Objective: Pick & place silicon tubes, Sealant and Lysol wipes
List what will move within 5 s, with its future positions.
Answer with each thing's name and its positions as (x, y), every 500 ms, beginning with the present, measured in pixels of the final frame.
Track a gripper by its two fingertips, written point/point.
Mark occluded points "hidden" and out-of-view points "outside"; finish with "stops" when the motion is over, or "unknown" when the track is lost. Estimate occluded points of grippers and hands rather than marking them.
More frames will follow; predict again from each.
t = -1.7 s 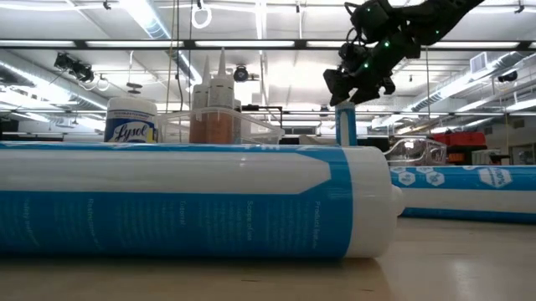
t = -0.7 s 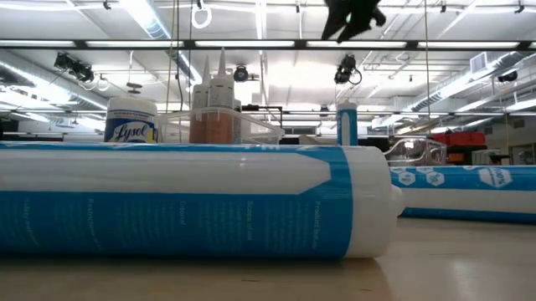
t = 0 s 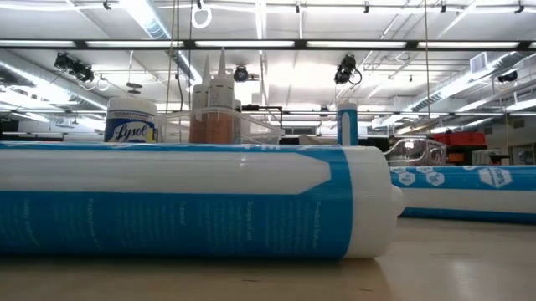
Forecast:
blue and white silicone tube: (191, 201) (191, 201) (191, 201) (191, 201) (191, 201) (191, 201) (184, 200) (151, 195) (147, 195) (149, 195) (156, 187)
robot's left gripper: outside (207, 15)/outside (113, 64)/outside (172, 90)/(143, 4) (214, 133)/(192, 80) (248, 108)/(232, 29) outside (22, 194)/outside (16, 227)/outside (5, 237)/outside (28, 227)/outside
robot's right gripper: outside (396, 0)/(415, 41) (449, 36)/(452, 83) (458, 40)/(451, 86) (459, 33)/(454, 81) (478, 30)/(468, 80) (472, 27)/(465, 77) (461, 25)/(459, 75) (453, 23)/(454, 73) stops

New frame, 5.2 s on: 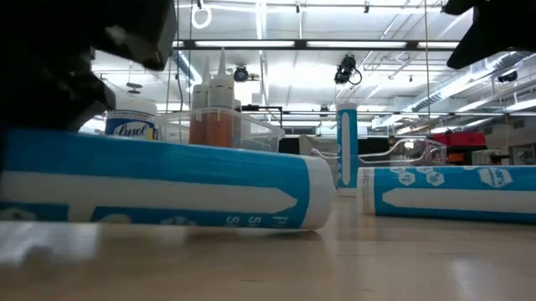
blue and white silicone tube: (159, 182) (196, 72) (236, 40) (238, 37) (251, 23) (282, 2) (296, 0) (302, 0) (319, 6) (338, 13) (356, 16)
robot's left gripper: (36, 215)/outside (146, 112)/(140, 95) (196, 47)/(206, 24) (201, 47)/(212, 26) (211, 40)/(226, 20) (249, 13)/outside (272, 5)/outside (271, 7)/outside (273, 5)/outside (272, 1)/outside outside
robot's right gripper: (452, 13)/(454, 66) outside/(434, 23) outside outside outside/(409, 48) (350, 2)/(368, 64) (341, 3)/(356, 57) (343, 9)/(351, 42) (344, 18)/(354, 51) (348, 7)/(357, 40) outside/(380, 16)

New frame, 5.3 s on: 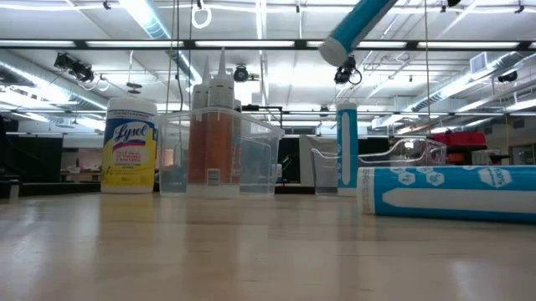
blue and white silicone tube: (365, 15) (380, 39) (395, 64) (402, 82) (396, 92) (388, 123) (393, 139) (394, 145) stops
robot's left gripper: outside outside (276, 23)/outside (288, 40)/(308, 17) (290, 48)/(308, 31) (289, 54)/(307, 39) stops
robot's right gripper: outside (377, 15)/(391, 22) (371, 44)/(385, 46) (381, 54)/(397, 56) (374, 64)/(391, 67) (369, 94)/(386, 97) (375, 111)/(392, 113) (371, 112)/(390, 115) (366, 110)/(386, 115) (363, 99)/(383, 105) (363, 22)/(376, 33)

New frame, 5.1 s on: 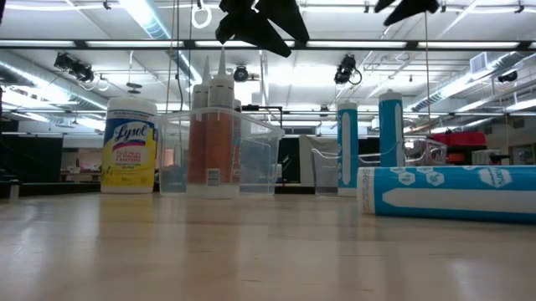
blue and white silicone tube: (454, 193) (454, 193) (454, 193) (454, 193) (454, 193) (454, 193) (453, 193) (453, 193) (447, 155) (441, 117) (402, 85)
robot's left gripper: (289, 56)/(306, 42) (296, 53)/(309, 34) (308, 38)/(316, 15) (348, 51)/(352, 31) (342, 73)/(350, 49) (338, 75)/(349, 46) (332, 78)/(344, 48) (332, 79)/(344, 49) (326, 84)/(337, 56) (318, 45)/(323, 29) (298, 42)/(289, 35)
robot's right gripper: (373, 13)/(383, 26) (431, 15)/(434, 39) (491, 32)/(483, 62) outside/(534, 43) outside outside outside outside outside outside (491, 64)/(482, 87)

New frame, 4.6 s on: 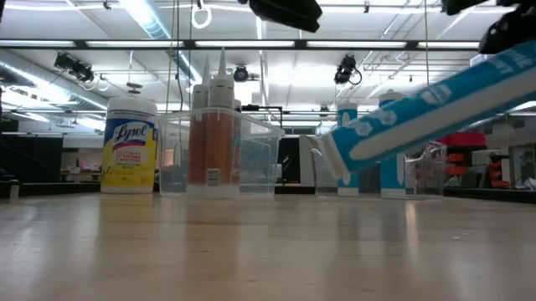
blue and white silicone tube: (440, 110) (392, 79) (345, 48) (325, 34) (320, 36) (322, 34) (322, 43) (325, 0) hidden hidden hidden
robot's left gripper: (316, 34)/(319, 20) (295, 46)/(288, 42) (285, 56)/(279, 58) (282, 68)/(274, 71) (280, 73)/(274, 75) (281, 73)/(276, 73) (283, 72)/(279, 73) (324, 23)/(335, 6) outside outside outside
robot's right gripper: outside (462, 52)/(459, 77) (398, 14)/(404, 46) outside/(397, 32) outside/(391, 34) outside/(398, 32) outside/(379, 3) outside outside outside outside

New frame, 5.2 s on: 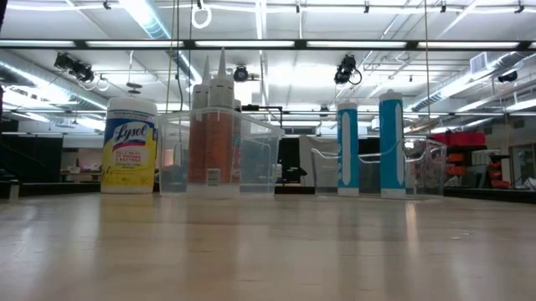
blue and white silicone tube: hidden hidden hidden hidden hidden hidden (372, 4) (366, 30) (360, 63) (353, 95) (355, 107)
robot's right gripper: outside outside outside outside outside outside outside (339, 5)/(353, 14) (323, 46)/(339, 49) (325, 60)/(341, 63) (337, 70)/(353, 73)

